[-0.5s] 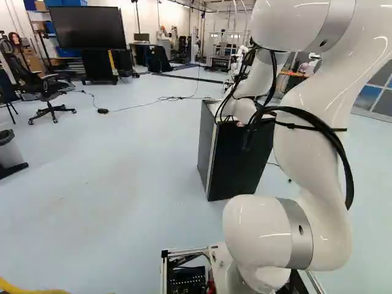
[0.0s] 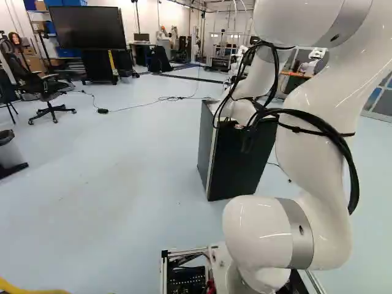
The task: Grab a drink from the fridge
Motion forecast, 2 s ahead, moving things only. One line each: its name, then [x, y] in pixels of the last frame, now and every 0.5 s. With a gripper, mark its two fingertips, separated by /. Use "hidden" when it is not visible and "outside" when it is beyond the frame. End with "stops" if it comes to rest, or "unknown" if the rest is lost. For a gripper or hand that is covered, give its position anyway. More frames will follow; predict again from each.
robot's right gripper: [235, 96]/[243, 97] [229, 100]/[237, 101] [220, 110]/[229, 110] [214, 120]/[223, 120] [211, 128]/[220, 128]

